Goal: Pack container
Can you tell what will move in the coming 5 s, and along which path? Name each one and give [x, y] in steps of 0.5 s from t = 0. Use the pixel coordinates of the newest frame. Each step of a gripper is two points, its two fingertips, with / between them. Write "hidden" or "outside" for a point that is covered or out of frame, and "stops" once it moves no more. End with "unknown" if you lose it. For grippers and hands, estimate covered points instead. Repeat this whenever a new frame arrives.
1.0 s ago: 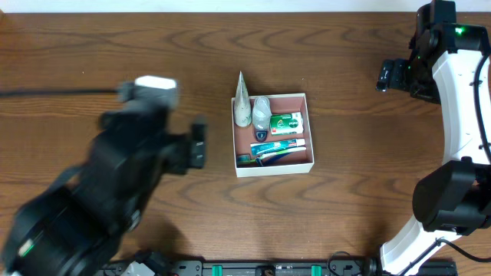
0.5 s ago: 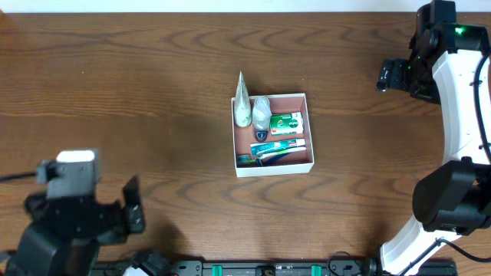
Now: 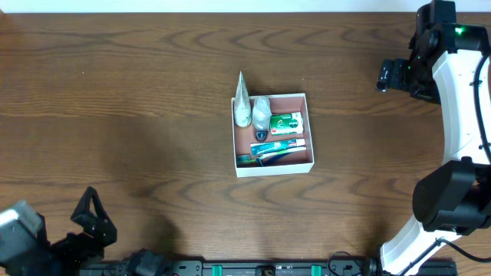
robot's left gripper: [41, 214]/[92, 190] [81, 170]/[129, 157] [104, 149]/[147, 141] [113, 159]/[153, 150] [119, 161]/[157, 153] stops
robot's right gripper: [384, 87]/[424, 97] [384, 87]/[424, 97] [384, 87]/[424, 97] [384, 87]/[424, 97] [384, 87]/[424, 97] [384, 87]/[424, 97] [384, 85]/[425, 95] [392, 78]/[443, 86] [372, 121]/[416, 121] [348, 150]/[387, 146] [348, 157]/[388, 152]

